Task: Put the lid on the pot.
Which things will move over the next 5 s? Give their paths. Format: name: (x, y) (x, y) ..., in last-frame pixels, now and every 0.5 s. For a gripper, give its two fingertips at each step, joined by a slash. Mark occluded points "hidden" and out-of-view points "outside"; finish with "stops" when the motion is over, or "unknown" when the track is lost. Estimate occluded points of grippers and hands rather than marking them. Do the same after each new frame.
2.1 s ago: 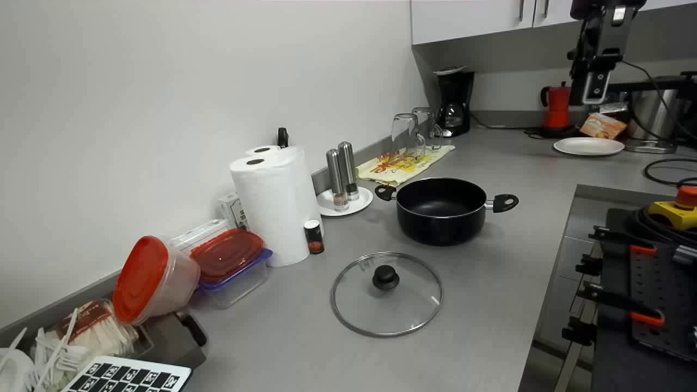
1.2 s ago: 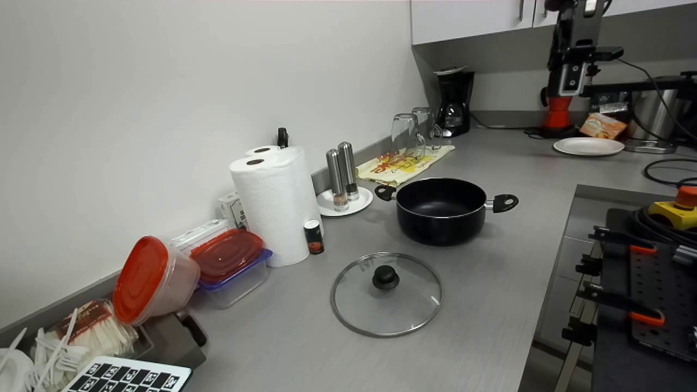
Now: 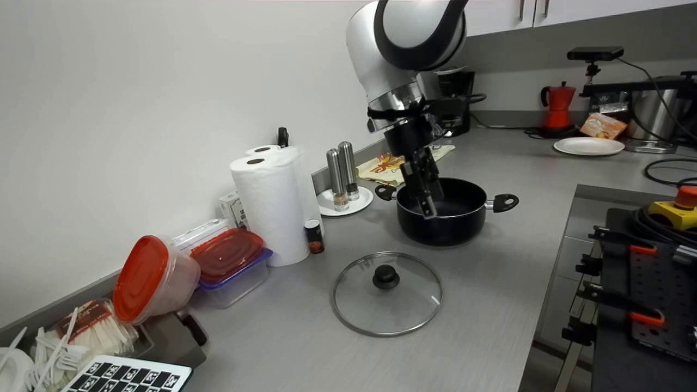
gripper: (439, 200)/(432, 218) (384, 201)/(369, 216) (385, 233)/(371, 256) (386, 252)/(373, 278) (385, 244)/(371, 269) (392, 245)/(379, 269) (391, 249)/(378, 275) (392, 254)/(379, 280) (394, 257)/(382, 284) (396, 266)/(390, 281) (395, 266)/(389, 280)

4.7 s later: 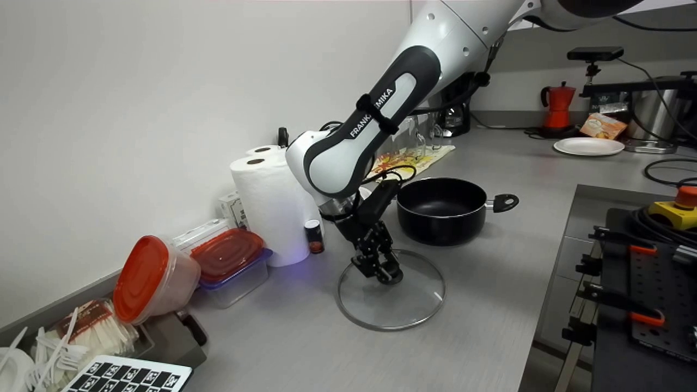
glass lid with black knob: (391, 287) (384, 279) (382, 242) (398, 202) (417, 176) (430, 185) (437, 189) (436, 182) (438, 177) (439, 181) (440, 185)
gripper: (396, 266)/(390, 281) (389, 258)/(382, 273) (388, 218)/(380, 231) (405, 181)/(394, 190) (427, 160)/(414, 165) (443, 168)/(429, 173) (446, 175)/(431, 180) (446, 169)/(431, 174) (449, 163)/(434, 167) (449, 165)/(434, 170) (449, 171)/(434, 175)

